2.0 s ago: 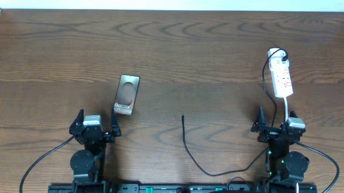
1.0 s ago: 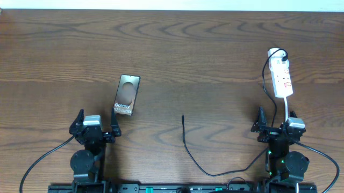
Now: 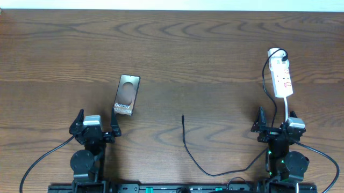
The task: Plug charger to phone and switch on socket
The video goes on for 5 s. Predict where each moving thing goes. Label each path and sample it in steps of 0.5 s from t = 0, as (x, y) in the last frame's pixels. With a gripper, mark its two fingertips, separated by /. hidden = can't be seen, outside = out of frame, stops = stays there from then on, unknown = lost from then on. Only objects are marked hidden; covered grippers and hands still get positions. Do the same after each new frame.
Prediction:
robot's left gripper: (84, 110)/(112, 109) (84, 110)/(112, 109) (85, 112)/(113, 111) (82, 88)/(111, 88) (93, 78)/(120, 78) (95, 85)/(122, 84) (99, 90)/(125, 88) (107, 88)/(129, 87) (105, 87)/(130, 87) (111, 89)/(135, 91) (112, 86)/(136, 89)

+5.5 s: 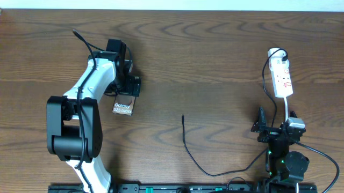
robot's left gripper: (112, 91)/(136, 94) (113, 95)/(136, 98) (115, 97)/(138, 99) (115, 98)/(138, 101) (115, 96)/(137, 100) (115, 93)/(137, 98) stops

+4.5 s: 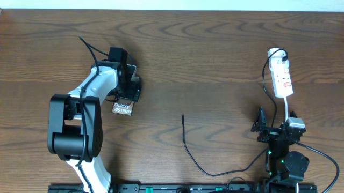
Galaxy smartphone: (126, 94) (126, 94) (126, 94) (126, 94) (125, 94) (122, 90) (129, 79) (141, 62) (144, 47) (139, 42) (136, 42)
robot's left gripper: (116, 93)/(136, 98) (117, 93)/(135, 98) (117, 93)/(135, 97) (117, 93)/(135, 97) (117, 93)/(135, 97) (115, 92)/(133, 97) (118, 84)/(137, 86) (146, 69)/(159, 64) (142, 53)/(144, 36) (140, 51)/(136, 29) (138, 51)/(133, 28)

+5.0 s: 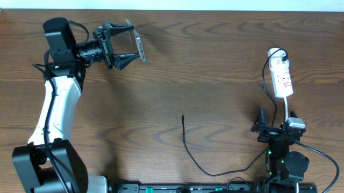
Galaxy smartphone: (136, 42) (136, 42) (136, 42) (136, 42) (136, 42) (136, 41) (134, 39) (134, 36) (134, 34) (139, 33) (154, 37)
robot's left gripper: (138, 51)/(133, 28) (138, 51)/(133, 28) (138, 51)/(133, 28) (138, 51)/(133, 28) (138, 51)/(133, 28) (138, 51)/(133, 28) (136, 48)/(132, 26) (130, 42)/(128, 22) (122, 37)/(123, 19) (138, 41)/(139, 22) (152, 44)/(154, 26)
robot's right gripper: (261, 108)/(290, 112) (261, 108)/(290, 112) (261, 108)/(290, 112) (261, 108)/(290, 112) (261, 108)/(290, 112) (258, 108)/(287, 111) (256, 95)/(286, 94) (229, 79)/(249, 73) (189, 89)/(203, 70) (171, 87)/(184, 63) (166, 69)/(182, 51)

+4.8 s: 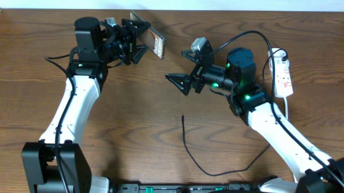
Galaxy smartphone: (148, 35) (164, 39) (177, 43) (179, 43) (180, 42) (181, 42) (180, 44) (181, 43) (188, 36) (189, 36) (177, 37)
robot's left gripper: (147, 43)/(149, 24) (162, 48)/(166, 30) (176, 53)/(181, 36) (175, 52)/(180, 35) (176, 51)/(181, 34) (178, 52)/(184, 34) (177, 52)/(183, 34) (177, 53)/(184, 32) (176, 50)/(181, 31) (169, 47)/(173, 30) (165, 42)/(171, 26)
robot's right gripper: (167, 75)/(181, 54) (167, 65)/(183, 48) (171, 59)/(184, 47) (173, 55)/(183, 47) (174, 54)/(182, 48) (177, 51)/(181, 49) (180, 48)/(181, 48) (179, 49)/(180, 49) (189, 41)/(189, 41) (191, 38)/(191, 39) (180, 40)/(180, 40)

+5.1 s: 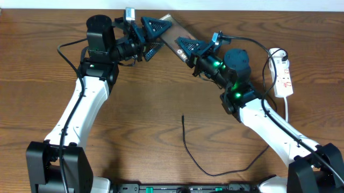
Galaxy smartphone: (175, 38) (164, 46) (164, 45) (160, 42) (156, 40) (135, 40) (108, 42) (109, 45) stops
robot's left gripper: (163, 40)/(169, 24) (160, 36)/(164, 19) (164, 35)/(167, 22) (166, 30)/(167, 29) (166, 30)/(166, 29) (131, 24)/(131, 23) (114, 29)/(114, 29) stops
robot's right gripper: (178, 41)/(178, 41) (164, 48)/(164, 48) (165, 47)/(164, 48) (165, 46)/(165, 46) (165, 36)/(161, 58) (163, 37)/(163, 57) (162, 66)/(176, 78) (167, 99)/(190, 104) (172, 112)/(193, 116) (173, 120)/(190, 122) (176, 121)/(188, 123)

